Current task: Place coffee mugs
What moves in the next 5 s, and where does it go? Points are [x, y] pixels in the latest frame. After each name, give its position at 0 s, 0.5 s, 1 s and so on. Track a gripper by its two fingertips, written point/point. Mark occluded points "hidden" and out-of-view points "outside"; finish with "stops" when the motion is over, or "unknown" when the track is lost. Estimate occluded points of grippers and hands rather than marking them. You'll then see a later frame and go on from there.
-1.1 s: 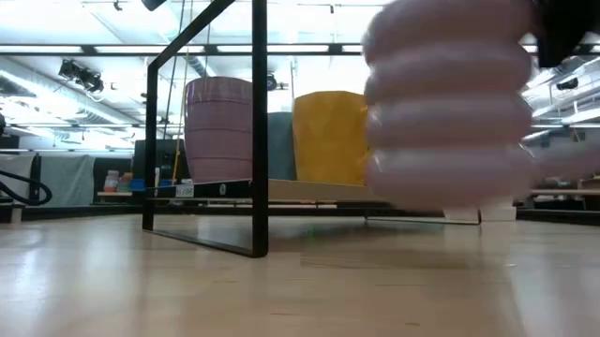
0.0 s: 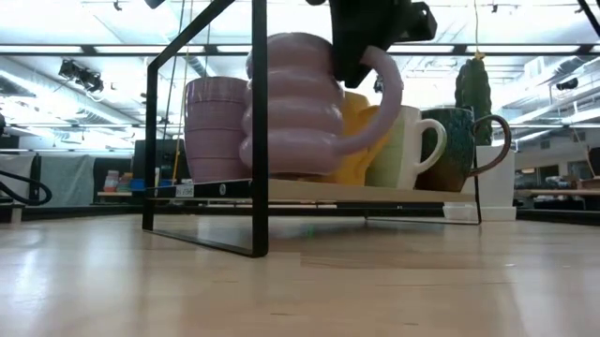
pink bubble mug: [306, 106] [303, 113] [294, 117] stops
robot's left gripper: outside outside outside [165, 0]/outside [162, 22]/[157, 15] [153, 43]/[150, 38] [154, 48]/[153, 44] [158, 57]/[156, 54] stops
robot's right gripper: [343, 72]/[351, 78] [330, 77]/[340, 84] [322, 63]/[335, 74] [357, 7]/[368, 24] outside [411, 37]/[412, 46] [456, 48]/[455, 56] [468, 51]/[466, 58] [466, 71]/[465, 77] stops

